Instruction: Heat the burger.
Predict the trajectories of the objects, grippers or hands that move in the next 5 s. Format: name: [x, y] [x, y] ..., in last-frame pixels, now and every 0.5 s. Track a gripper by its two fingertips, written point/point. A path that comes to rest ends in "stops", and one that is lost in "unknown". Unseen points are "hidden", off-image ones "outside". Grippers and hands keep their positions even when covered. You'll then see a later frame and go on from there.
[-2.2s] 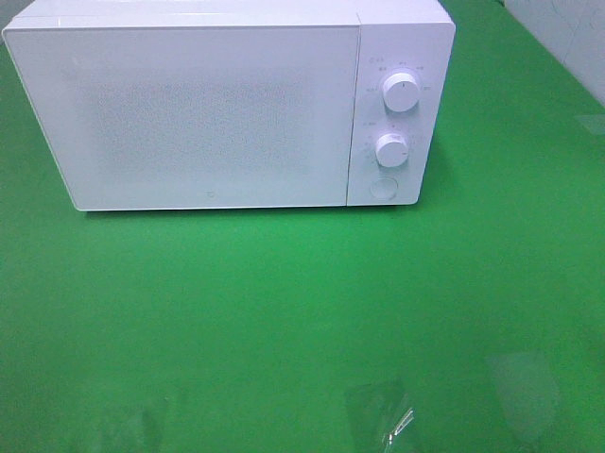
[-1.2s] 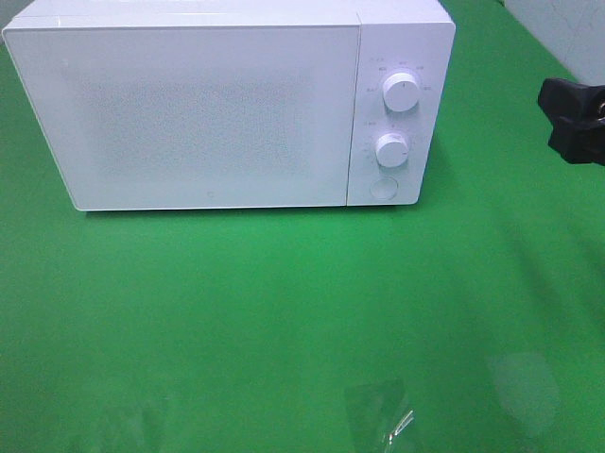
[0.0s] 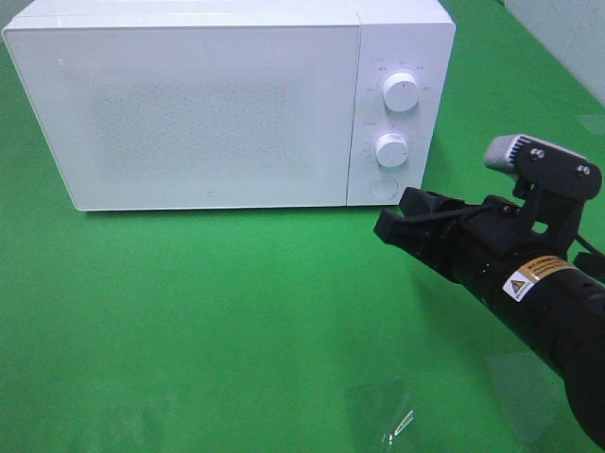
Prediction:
white microwave door: [192, 117] [192, 117] [192, 117] [192, 117] [192, 117] [192, 117] [192, 117] [192, 117] [188, 140] [162, 170] [123, 202]
right gripper: [406, 195]/[381, 225] [427, 197]/[416, 209] [432, 194]/[428, 201] [419, 189]/[418, 196] [404, 187]/[404, 194] [398, 183]/[398, 191] [387, 183]/[387, 190] [383, 183]/[383, 191] [382, 184]/[382, 191] [381, 181]/[381, 189] [380, 175]/[380, 184]

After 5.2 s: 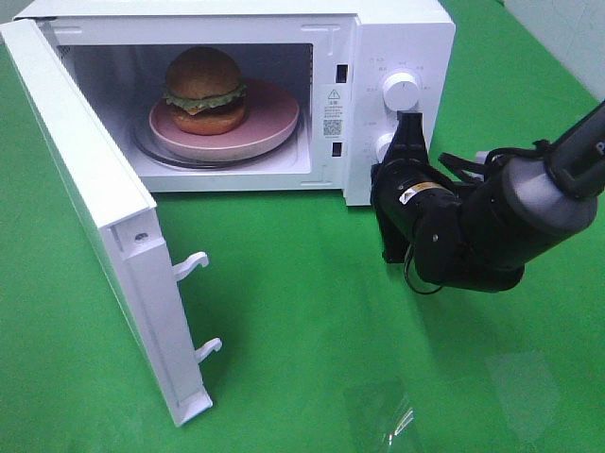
right gripper: [380, 173]/[380, 182] [377, 169]/[375, 208] [371, 176]/[364, 217] [367, 217]/[356, 236] [389, 271]/[374, 293] [440, 217]/[434, 262] [431, 175]/[422, 231] [410, 136]/[407, 232] [390, 97]/[392, 233] [322, 82]/[332, 217] [268, 87]/[278, 193]

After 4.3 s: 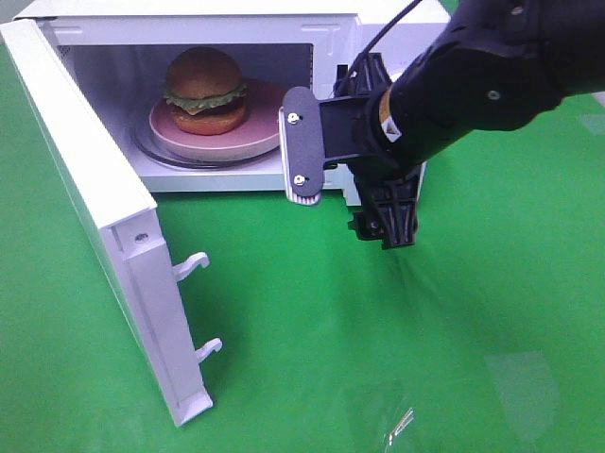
pink plate: [224, 120] [224, 120] [224, 120] [224, 120] [224, 120] [227, 122] [236, 130] [233, 134] [230, 141] [228, 148] [247, 159]
burger with lettuce: [205, 92] [205, 92] [205, 92] [205, 92] [205, 92] [210, 93] [225, 97] [218, 105] [210, 115] [203, 123] [221, 132]
right gripper: [340, 80]/[351, 225] [286, 85]/[296, 201] [251, 89]/[257, 186] [232, 98]/[234, 187] [224, 114]/[221, 188] [222, 134]/[218, 182] [227, 155]/[227, 169] [240, 160]/[242, 172] [254, 165]/[257, 177] [269, 170]/[273, 181] [298, 180]/[303, 192]

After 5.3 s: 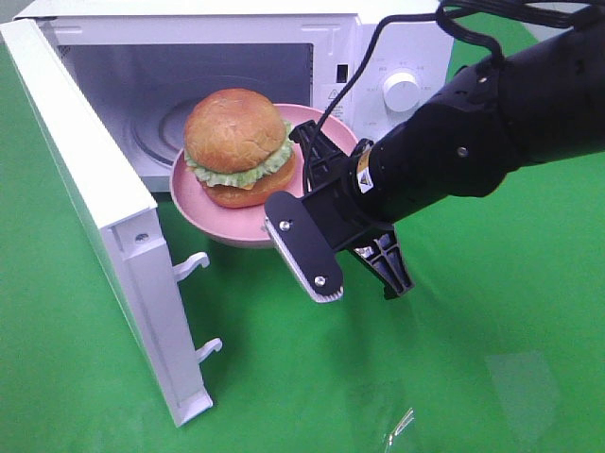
pink plate: [267, 176] [312, 191] [369, 202] [449, 213] [510, 217] hidden hidden hidden hidden hidden hidden
burger with lettuce: [239, 148] [285, 158] [340, 163] [424, 164] [493, 160] hidden hidden hidden hidden hidden hidden
right gripper: [321, 194]/[326, 207] [379, 206]/[384, 219] [447, 218]/[452, 232] [535, 230]/[541, 246] [598, 234]/[603, 253] outside outside outside [603, 283]/[601, 307] [596, 293]/[593, 315] [583, 309]/[580, 327]

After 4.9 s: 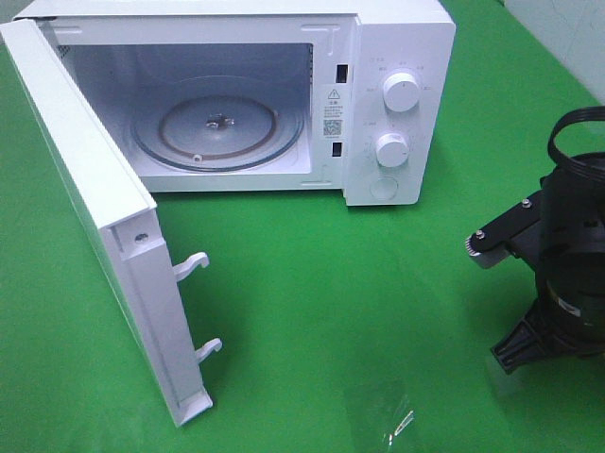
pink plate: hidden [603, 357] [603, 354] [603, 341] [603, 328] stops
right gripper: [584, 307]/[581, 326] [579, 316]/[577, 333] [575, 316]/[573, 336] [570, 290]/[571, 321] [564, 265]/[569, 305] outside outside outside outside outside outside

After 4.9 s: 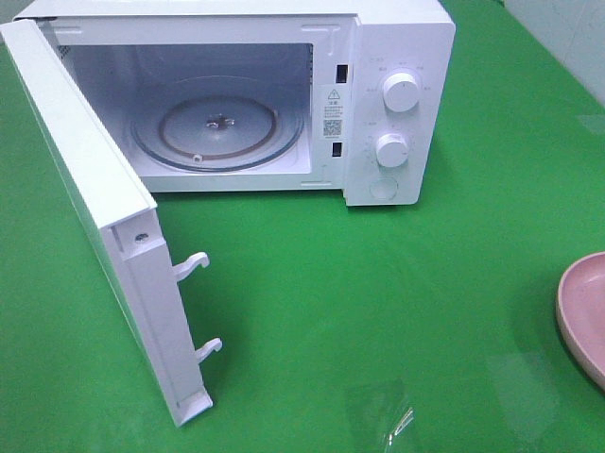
white microwave door: [108, 215] [108, 215] [108, 215] [108, 215] [108, 215] [108, 215] [108, 215] [108, 215] [117, 212] [155, 181] [186, 141]
left gripper: outside outside outside outside outside outside outside outside [67, 165]/[73, 223] [103, 150]/[112, 203] [161, 124]/[181, 170]

